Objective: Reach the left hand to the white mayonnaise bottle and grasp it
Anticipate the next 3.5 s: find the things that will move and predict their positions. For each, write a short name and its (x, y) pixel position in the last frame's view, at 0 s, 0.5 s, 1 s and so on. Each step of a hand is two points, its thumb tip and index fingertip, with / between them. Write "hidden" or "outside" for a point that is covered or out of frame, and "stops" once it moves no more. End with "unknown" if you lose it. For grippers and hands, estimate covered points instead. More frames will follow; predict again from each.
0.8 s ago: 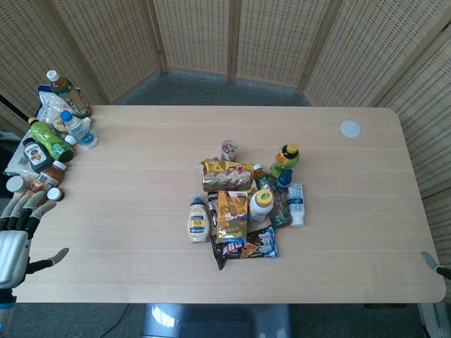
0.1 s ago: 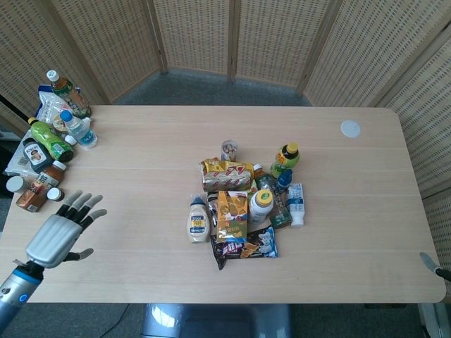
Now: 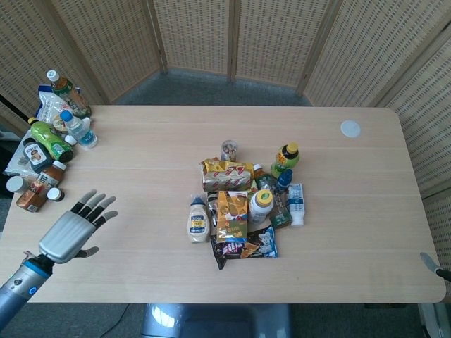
white mayonnaise bottle: (198, 220) (198, 220) (198, 220) (198, 220) (199, 221) (198, 223) (191, 218) (183, 209)
left robot hand: (98, 249)/(117, 213) (137, 232)/(163, 208) (161, 230)/(187, 209) (183, 229)/(208, 210) (190, 230)/(213, 215) (190, 230)/(211, 222) (184, 226)/(202, 219) (175, 218)/(195, 211)
right robot hand: (421, 254)/(450, 211) (427, 253)/(450, 211) (432, 253)/(450, 211) (436, 253)/(450, 212) stops

